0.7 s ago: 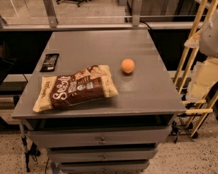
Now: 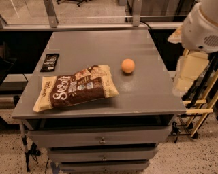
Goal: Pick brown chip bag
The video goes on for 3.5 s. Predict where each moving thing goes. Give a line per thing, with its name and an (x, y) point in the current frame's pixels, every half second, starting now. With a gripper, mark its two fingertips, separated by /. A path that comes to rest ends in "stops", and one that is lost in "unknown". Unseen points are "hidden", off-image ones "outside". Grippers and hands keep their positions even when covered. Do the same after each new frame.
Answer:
brown chip bag: (76, 89) (76, 89) (76, 89) (76, 89) (76, 89) (77, 90) (79, 89) (81, 88)
robot gripper: (177, 94)/(169, 41) (153, 94)/(141, 44) (129, 93)/(113, 48) (110, 94)/(91, 53) (103, 101)/(87, 65) (99, 99)/(89, 74) (99, 92)/(93, 75) (101, 82)/(97, 72)

